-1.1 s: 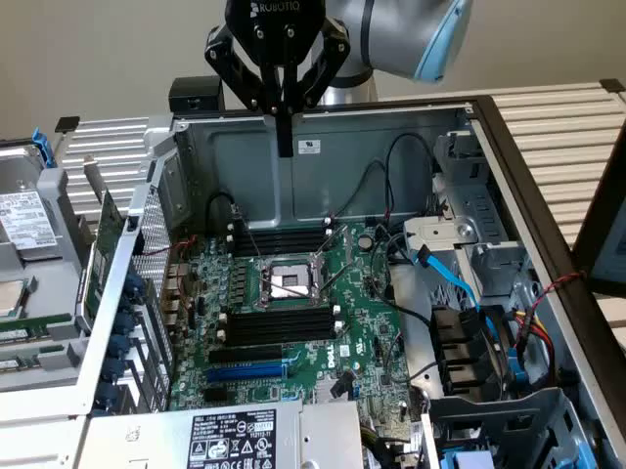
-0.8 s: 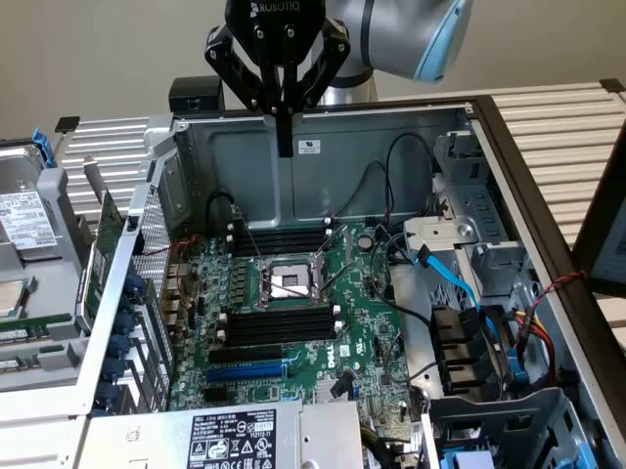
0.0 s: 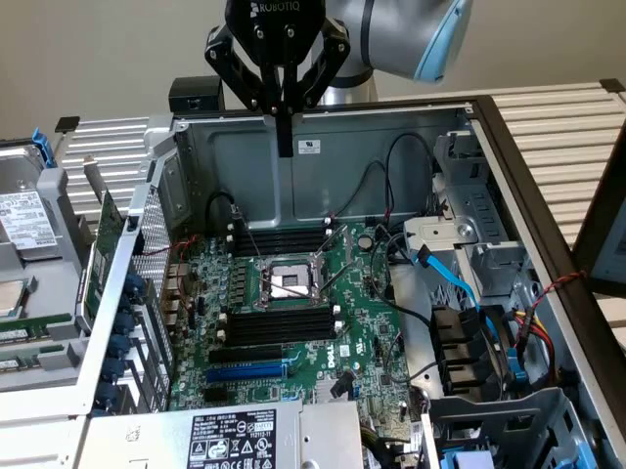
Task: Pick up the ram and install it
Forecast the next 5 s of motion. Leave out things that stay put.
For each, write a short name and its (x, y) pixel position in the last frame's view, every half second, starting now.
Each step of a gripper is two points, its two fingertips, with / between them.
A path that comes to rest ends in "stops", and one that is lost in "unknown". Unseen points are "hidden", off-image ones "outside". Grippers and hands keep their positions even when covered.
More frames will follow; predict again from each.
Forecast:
black Robotiq gripper: (282, 156)/(290, 156) (264, 159)/(272, 159) (247, 161)/(255, 161) (230, 163)/(237, 163) (212, 165)/(220, 165) (191, 168)/(199, 168) (167, 171)/(175, 171) (142, 174)/(150, 173) (118, 177)/(126, 176) (94, 181)/(102, 180) (70, 184)/(78, 183)

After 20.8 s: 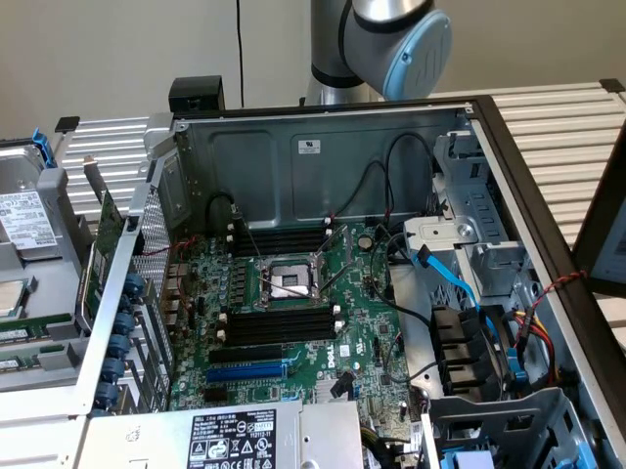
black Robotiq gripper: outside outside outside outside outside outside (6, 290)/(0, 318) (8, 295)/(2, 324) (11, 302)/(4, 331) (13, 308)/(5, 339) (16, 317)/(8, 346)

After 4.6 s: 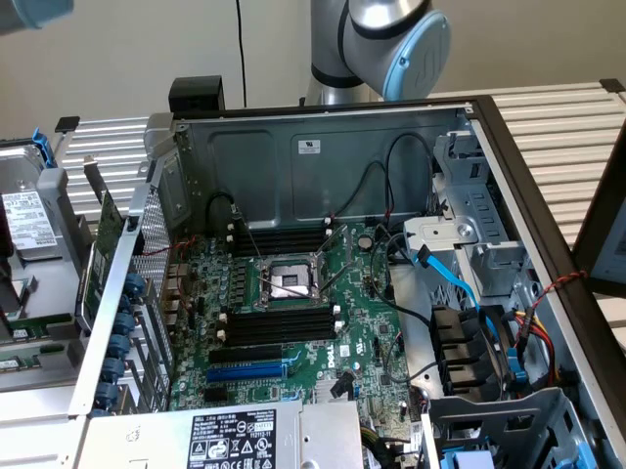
green RAM stick: (16, 362) (16, 362) (16, 362) (16, 362) (16, 362) (16, 362) (16, 362) (16, 362) (14, 347) (11, 330) (10, 311)
black Robotiq gripper: (14, 310)/(6, 340) (16, 318)/(9, 348) (19, 327)/(11, 356) (22, 335)/(14, 364) (24, 339)/(15, 367) (25, 341)/(16, 369) (26, 345)/(17, 369) (24, 354)/(20, 364) (18, 342)/(15, 349) (11, 325)/(8, 331) (9, 306)/(6, 312)

